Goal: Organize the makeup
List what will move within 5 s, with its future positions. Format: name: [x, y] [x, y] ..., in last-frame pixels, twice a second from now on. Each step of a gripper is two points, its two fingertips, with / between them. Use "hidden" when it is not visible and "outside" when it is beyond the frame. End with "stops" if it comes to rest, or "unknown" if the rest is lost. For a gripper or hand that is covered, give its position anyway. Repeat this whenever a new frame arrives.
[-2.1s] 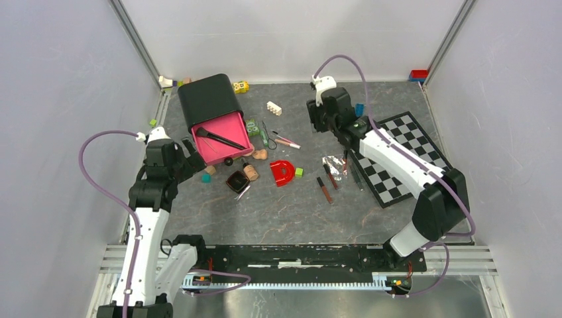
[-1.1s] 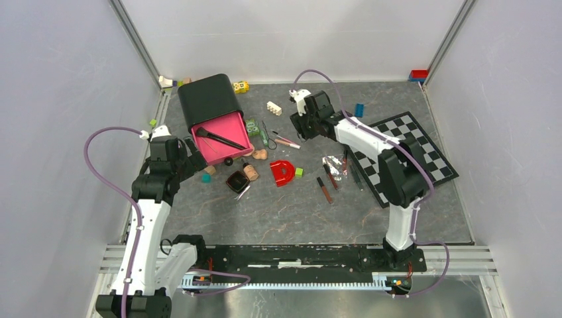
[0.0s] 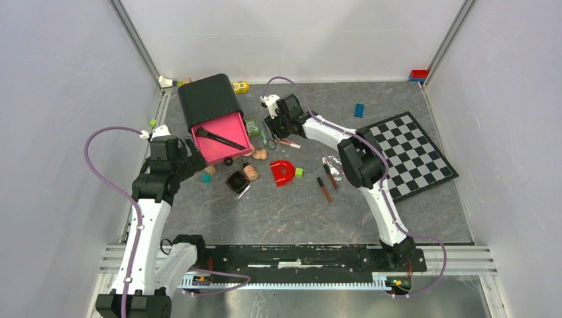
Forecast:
thin pink makeup brush: [283, 137] [289, 139] [308, 137] [313, 138] [305, 136] [271, 131] hidden hidden hidden hidden hidden
robot's left gripper: [178, 172]/[202, 159] [178, 172]/[202, 159] [178, 172]/[202, 159] [177, 172]/[201, 159] [177, 172]/[201, 159] [177, 173]/[201, 159] [163, 174]/[188, 158] stops
robot's right gripper: [274, 136]/[280, 131] [279, 133]/[280, 132] [302, 125]/[302, 125] [305, 129]/[305, 129] [293, 121]/[294, 121] [250, 116]/[250, 116] [227, 128]/[227, 128] [217, 130]/[217, 130] stops

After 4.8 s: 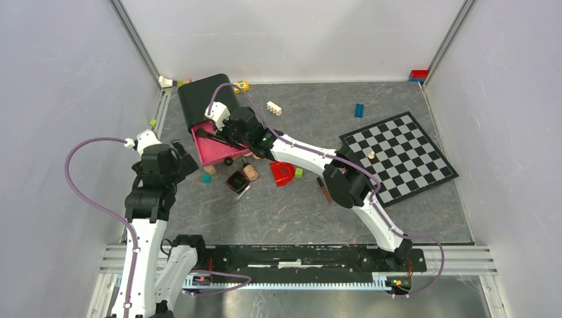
black wire loop tool: hidden hidden hidden hidden [269, 136] [269, 136] [269, 136] [269, 136] [269, 136] [279, 135] [300, 132]
beige concealer tube with white cap: hidden hidden hidden hidden [288, 146] [288, 146] [288, 146] [288, 146] hidden hidden [327, 148]
robot's right gripper: [217, 133]/[217, 132] [218, 136]/[220, 133] [215, 125]/[219, 118] [269, 119]/[275, 115] [275, 128]/[281, 125] [271, 137]/[276, 134] [267, 131]/[274, 128] [266, 134]/[273, 130] [263, 135]/[270, 131] [277, 133]/[277, 133] [299, 129]/[299, 129]

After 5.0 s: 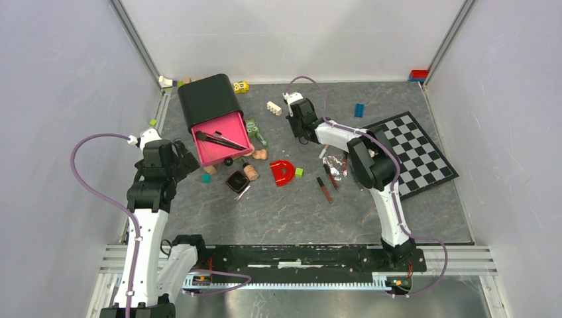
black wire loop tool: [299, 132] [304, 139] [305, 142] [304, 142] [304, 142] [304, 142] [304, 143] [305, 144] [306, 146] [307, 144] hidden
robot's right gripper: [299, 129]/[299, 129] [303, 138]/[303, 138] [306, 138]/[306, 138] [301, 141]/[311, 135] [299, 147]/[312, 138] [303, 151]/[316, 143] [304, 150]/[311, 146] [306, 149]/[309, 148] [308, 151]/[311, 149] [308, 149]/[312, 147] [294, 143]/[297, 140]

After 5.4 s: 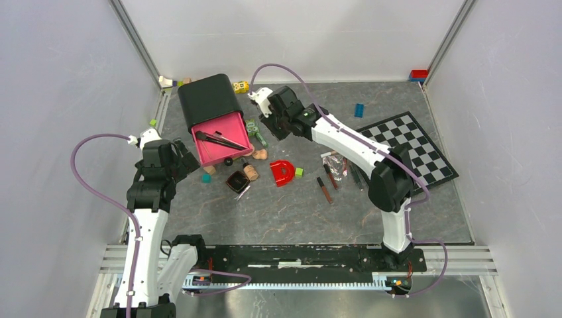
robot's right gripper: [274, 133]/[277, 129] [251, 140]/[254, 135] [232, 145]/[234, 139] [228, 147]/[230, 139] [230, 142]/[232, 134] [282, 133]/[290, 127] [330, 165]/[339, 162] [334, 165]/[343, 163] [334, 167]/[348, 164] [334, 164]/[346, 162] [335, 164]/[342, 163]

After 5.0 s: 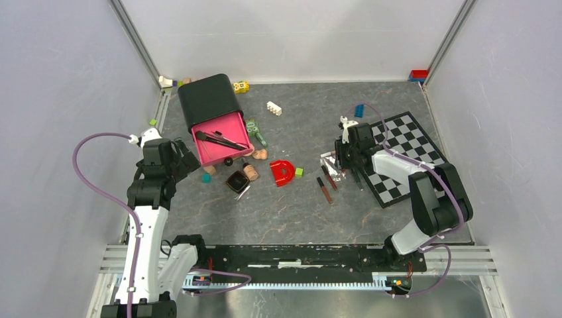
robot's left gripper: [169, 174]/[193, 159] [169, 174]/[193, 159] [169, 174]/[193, 159] [169, 174]/[193, 159] [170, 174]/[193, 159] [172, 166]/[196, 151] [172, 148]/[196, 134] [173, 154]/[197, 140] [175, 162]/[198, 148] stops
robot's right gripper: [335, 164]/[342, 163] [338, 162]/[338, 162] [333, 155]/[333, 155] [334, 148]/[334, 148] [316, 161]/[316, 161] [309, 165]/[309, 165] [312, 164]/[316, 162] [329, 164]/[341, 161] [331, 160]/[345, 157] [327, 164]/[338, 161] [329, 163]/[329, 163]

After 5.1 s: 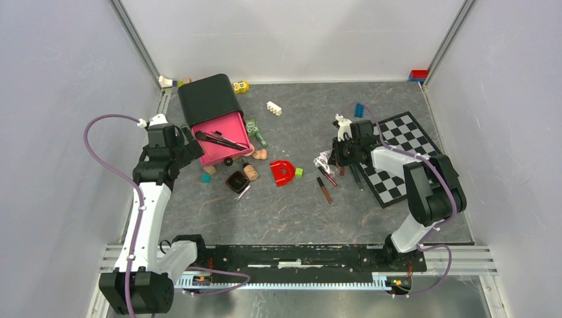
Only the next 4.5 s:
clear plastic packet: [327, 163] [322, 150] [299, 139] [246, 123] [212, 134] [211, 139] [214, 139] [223, 137] [222, 139] [220, 142]
dark red lip gloss with black cap: [328, 177] [321, 180] [318, 181] [317, 183] stops
red-brown lip gloss with black cap: [325, 190] [321, 191] [317, 194] [312, 196] [306, 199] [301, 202] [296, 205] [291, 209] [286, 212] [281, 216]
robot's left gripper: [174, 161]/[198, 148] [174, 161]/[198, 148] [168, 164]/[192, 151] [165, 167]/[190, 153] stops
robot's right gripper: [328, 162]/[328, 162] [323, 144]/[323, 144] [290, 130]/[290, 130] [236, 113]/[236, 113] [203, 129]/[203, 129] [202, 138]/[202, 138] [219, 138]/[219, 138] [233, 128]/[233, 128] [229, 132]/[229, 132] [225, 134]/[230, 129]

